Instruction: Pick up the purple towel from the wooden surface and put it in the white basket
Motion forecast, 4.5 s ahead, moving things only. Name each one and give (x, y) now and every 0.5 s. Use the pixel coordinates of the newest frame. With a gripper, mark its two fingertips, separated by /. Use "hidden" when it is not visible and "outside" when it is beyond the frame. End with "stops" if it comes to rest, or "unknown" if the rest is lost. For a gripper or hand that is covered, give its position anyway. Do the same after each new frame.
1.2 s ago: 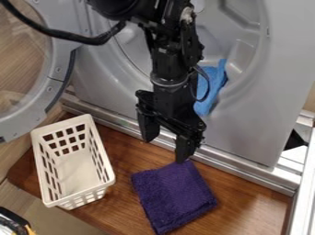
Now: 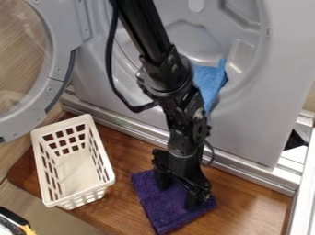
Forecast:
purple towel: (173, 195) (174, 196) (174, 197) (178, 195) (160, 189) (115, 181) (73, 175) (73, 178) (92, 178) (102, 177)
white plastic basket: (73, 162) (73, 162) (73, 162) (73, 162) (73, 162) (73, 162) (73, 162) (74, 162) (87, 165) (95, 167)
black robot gripper: (162, 189)/(190, 210) (166, 190)/(185, 204) (169, 191)/(180, 199) (174, 189)/(182, 195) (157, 178)/(165, 184) (110, 168)/(119, 173) (67, 162)/(76, 165) (72, 174)/(81, 176) (77, 169)/(102, 174) (82, 160)/(117, 169)

